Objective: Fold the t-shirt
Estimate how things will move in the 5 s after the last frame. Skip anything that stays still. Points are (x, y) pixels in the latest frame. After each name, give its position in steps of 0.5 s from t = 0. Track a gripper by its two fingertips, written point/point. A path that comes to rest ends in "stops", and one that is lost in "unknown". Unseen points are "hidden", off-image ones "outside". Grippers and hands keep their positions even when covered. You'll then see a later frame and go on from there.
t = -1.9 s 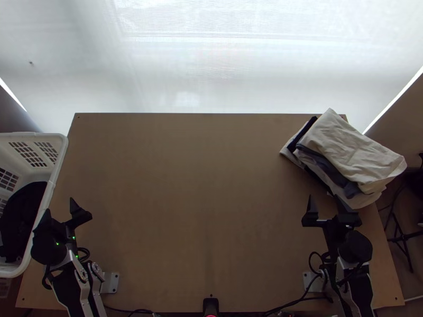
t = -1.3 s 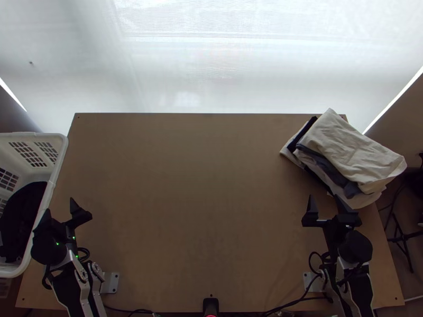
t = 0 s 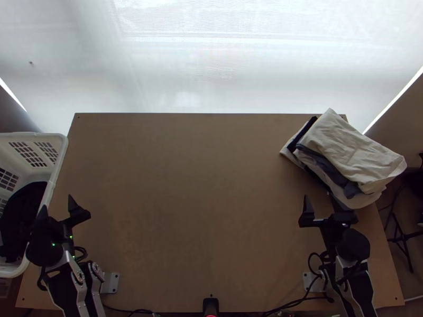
black t-shirt: (20, 218) (20, 218) (20, 218) (20, 218) (19, 216) (11, 191) (35, 144) (115, 157) (169, 186) (191, 194) (196, 195)
robot's left gripper: (48, 206)/(74, 195) outside/(24, 175) outside/(2, 195) outside/(7, 211) (11, 229)/(20, 223) outside outside (125, 152)/(126, 152) (186, 200)/(187, 200) (220, 204)/(221, 205) (217, 190)/(236, 197)
robot's right gripper: (303, 195)/(330, 193) (314, 190)/(343, 190) (314, 191)/(344, 188) (320, 191)/(350, 190) (319, 192)/(349, 191) (321, 191)/(351, 192) (322, 191)/(350, 193) (321, 191)/(349, 194) (307, 191)/(332, 192) (295, 177)/(319, 178) (296, 172)/(319, 173)

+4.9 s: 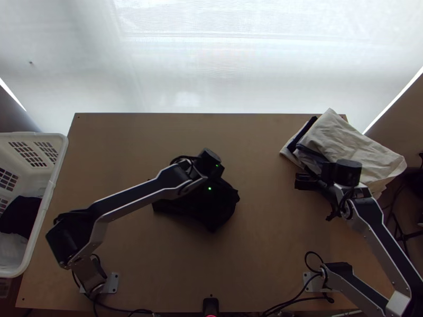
robot's left gripper: (221, 195)/(239, 202) (183, 164)/(201, 167) (153, 155)/(171, 155) (133, 153)/(152, 151) (122, 154)/(141, 151) (118, 154)/(137, 151) (116, 154)/(135, 151) (115, 153)/(134, 150) (119, 153)/(137, 150) (122, 157)/(139, 153) (123, 158)/(140, 154)
robot's right gripper: (294, 174)/(317, 175) (263, 191)/(284, 181) (218, 225)/(231, 202) (186, 221)/(191, 209) (175, 225)/(178, 217) (178, 222)/(182, 215) (182, 218)/(183, 215) (179, 193)/(180, 193) (188, 228)/(192, 208) (188, 226)/(189, 210) (182, 219)/(184, 204)

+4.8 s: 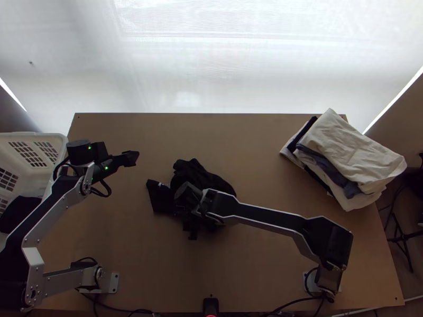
black t-shirt: (196, 195) (198, 186) (199, 178) (200, 169) (220, 171) (225, 172) (226, 172) (248, 160) (241, 159) (228, 166) (206, 186)
robot's left gripper: (123, 158)/(140, 154) (122, 158)/(139, 154) (120, 158)/(137, 154) (126, 160)/(143, 156) (143, 169)/(160, 167) (166, 184)/(182, 188) (179, 179)/(194, 183) (184, 181)/(200, 185) (185, 184)/(201, 188) (159, 156)/(175, 154) (138, 145)/(153, 138)
robot's right gripper: (182, 221)/(184, 205) (184, 216)/(186, 204) (177, 188)/(177, 188) (218, 124)/(218, 123) (257, 123)/(257, 123) (262, 129)/(262, 128) (266, 128)/(266, 128) (278, 100)/(278, 100) (272, 88)/(272, 88) (232, 92)/(233, 92) (199, 114)/(200, 113)

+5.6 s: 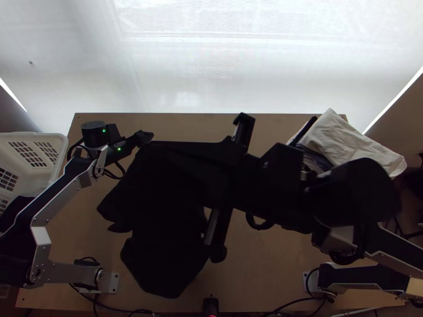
black t-shirt: (161, 219) (181, 220) (200, 217) (207, 210) (215, 201) (215, 201) (215, 201) (215, 200) (215, 197) (215, 195) (206, 186)
robot's left gripper: (139, 143)/(154, 136) (137, 141)/(151, 133) (141, 146)/(156, 140) (164, 171)/(181, 172) (173, 195)/(189, 202) (182, 207)/(197, 217) (190, 225)/(204, 238) (188, 221)/(203, 233) (189, 219)/(200, 228) (195, 200)/(195, 200) (161, 148)/(161, 148)
robot's right gripper: (140, 139)/(140, 138) (201, 142)/(202, 142) (242, 141)/(243, 141) (263, 133)/(263, 133) (272, 125)/(272, 125) (269, 122)/(270, 122) (269, 123)/(270, 123) (271, 122)/(272, 122) (270, 121)/(270, 121) (271, 123)/(271, 122) (276, 125)/(276, 125)

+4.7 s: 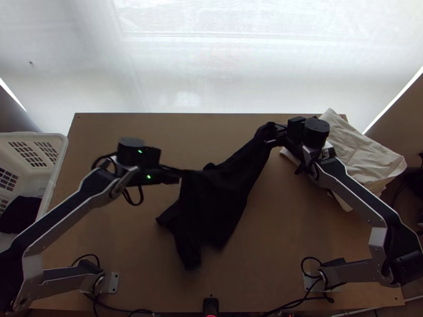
black t-shirt: (215, 193) (200, 182) (193, 177) (196, 186) (194, 180) stops
robot's left gripper: (186, 175)/(186, 175) (148, 141)/(148, 141) (136, 135)/(136, 135) (157, 162)/(157, 162) (138, 143)/(148, 139) (141, 139)/(160, 144) (184, 187)/(192, 210) (214, 204)/(213, 229) (221, 223)/(216, 248) (222, 225)/(219, 246) (221, 216)/(219, 235)
robot's right gripper: (273, 124)/(273, 124) (278, 126)/(278, 126) (283, 127)/(283, 127) (279, 135)/(280, 135) (274, 135)/(274, 135) (269, 137)/(269, 137) (270, 138)/(270, 138) (272, 136)/(273, 136) (276, 134)/(276, 134) (278, 133)/(278, 133) (279, 133)/(280, 133)

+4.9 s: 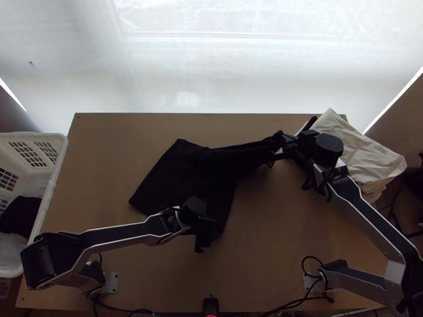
robot's left gripper: (222, 217)/(219, 236) (218, 223)/(218, 226) (215, 216)/(215, 216) (196, 187)/(196, 187) (183, 176)/(186, 181) (181, 169)/(193, 188) (179, 181)/(191, 200) (189, 193)/(198, 213) (190, 195)/(199, 213) (185, 194)/(194, 211) (187, 192)/(196, 209)

